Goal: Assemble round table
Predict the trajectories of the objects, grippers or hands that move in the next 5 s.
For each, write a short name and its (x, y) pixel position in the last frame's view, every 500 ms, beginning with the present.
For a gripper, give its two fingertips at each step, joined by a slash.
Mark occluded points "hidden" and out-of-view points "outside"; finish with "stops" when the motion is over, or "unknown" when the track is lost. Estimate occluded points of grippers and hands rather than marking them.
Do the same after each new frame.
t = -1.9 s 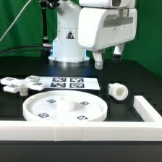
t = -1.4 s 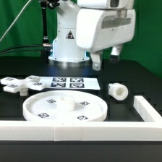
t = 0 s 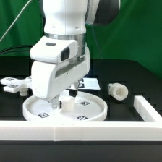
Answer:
white round tabletop: (65, 108) (65, 108) (66, 108) (87, 110) (89, 110) (91, 110) stops
gripper: (58, 109)/(71, 98) (60, 107)/(68, 100) (61, 107)/(69, 100) (83, 110)/(89, 103) (87, 110)/(93, 103) (86, 113)/(94, 101) (84, 91)/(98, 83) (95, 83)/(112, 78) (97, 82)/(121, 80) (106, 83)/(132, 82) (106, 83)/(131, 83)

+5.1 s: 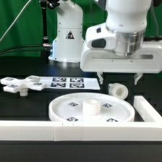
white cylindrical table leg: (117, 91) (117, 91) (117, 91) hidden hidden (112, 66) (114, 70) (115, 65) (113, 71) (106, 74) (100, 79)
gripper: (106, 84)/(131, 85) (107, 86)/(131, 87) (104, 88)/(128, 89) (107, 93)/(131, 94) (112, 93)/(127, 94) (106, 70)/(122, 69) (107, 73)/(123, 71) (108, 67)/(126, 65) (106, 70)/(124, 68) (100, 67)/(118, 66) (88, 66)/(106, 66)

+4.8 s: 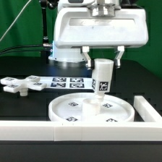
white cylindrical table leg: (102, 78) (97, 79) (95, 81) (95, 84) (95, 86) stops
gripper: (94, 69)/(112, 68) (88, 66)/(106, 66) (87, 71)/(104, 71) (87, 75)/(105, 75) (87, 76)/(104, 76) (81, 73)/(109, 72) (81, 64)/(109, 64) (82, 67)/(110, 66) (83, 69)/(110, 66) (86, 66)/(112, 64) (85, 68)/(111, 66)

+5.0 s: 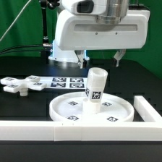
white round tabletop: (92, 109) (92, 109) (91, 109) (91, 109) (94, 108) (97, 108) stops
gripper: (85, 68)/(111, 66) (86, 79)/(111, 76) (83, 81)/(104, 78) (86, 80)/(101, 78) (85, 79)/(103, 79) (90, 78)/(106, 81) (93, 77)/(106, 81) (97, 76)/(103, 81) (104, 75)/(105, 81) (99, 74)/(107, 82) (92, 75)/(111, 80)

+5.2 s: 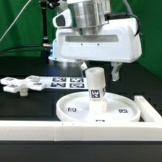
gripper: (89, 77)/(112, 80) (85, 79)/(112, 78) (83, 83)/(111, 78) (83, 84)/(109, 77) (87, 86)/(105, 77) (90, 86)/(101, 77) (92, 85)/(97, 79) (90, 85)/(98, 79) (90, 84)/(105, 80) (89, 83)/(107, 81) (90, 82)/(107, 82)

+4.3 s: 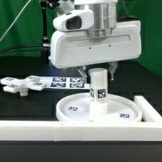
gripper: (89, 83)/(106, 81) (89, 83)/(107, 82) (91, 82)/(106, 84) (93, 81)/(104, 84) (99, 81)/(101, 86) (102, 80)/(101, 87) (100, 79)/(107, 86) (94, 80)/(114, 84) (93, 81)/(120, 82) (92, 82)/(120, 80) (93, 84)/(118, 79)

